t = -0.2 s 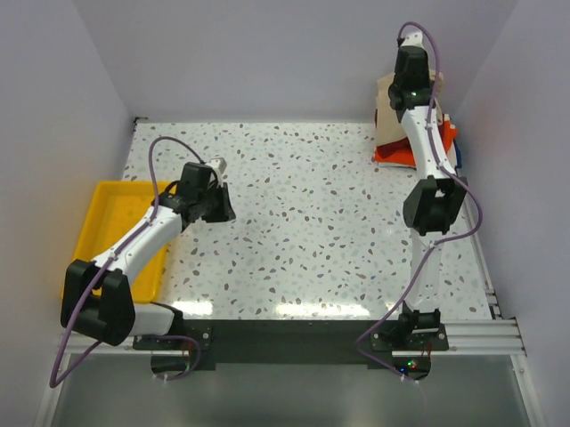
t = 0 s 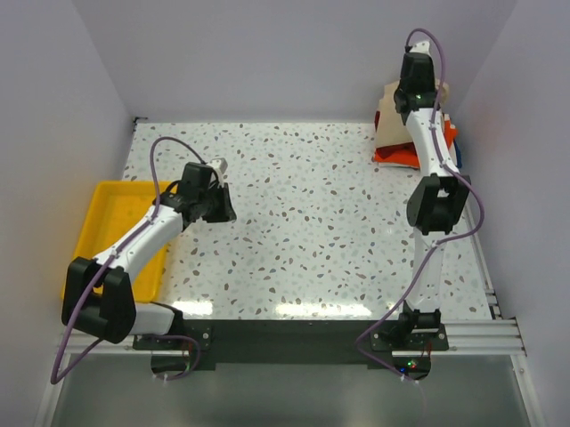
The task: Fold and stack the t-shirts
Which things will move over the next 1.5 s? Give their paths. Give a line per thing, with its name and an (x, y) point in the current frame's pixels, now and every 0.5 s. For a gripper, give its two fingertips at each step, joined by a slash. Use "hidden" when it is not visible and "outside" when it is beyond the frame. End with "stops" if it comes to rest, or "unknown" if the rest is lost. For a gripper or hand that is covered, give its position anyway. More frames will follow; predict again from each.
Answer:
robot's right gripper: (434, 92)/(435, 92) (426, 99)/(456, 97) (400, 114)/(431, 119) (345, 190)/(375, 194)

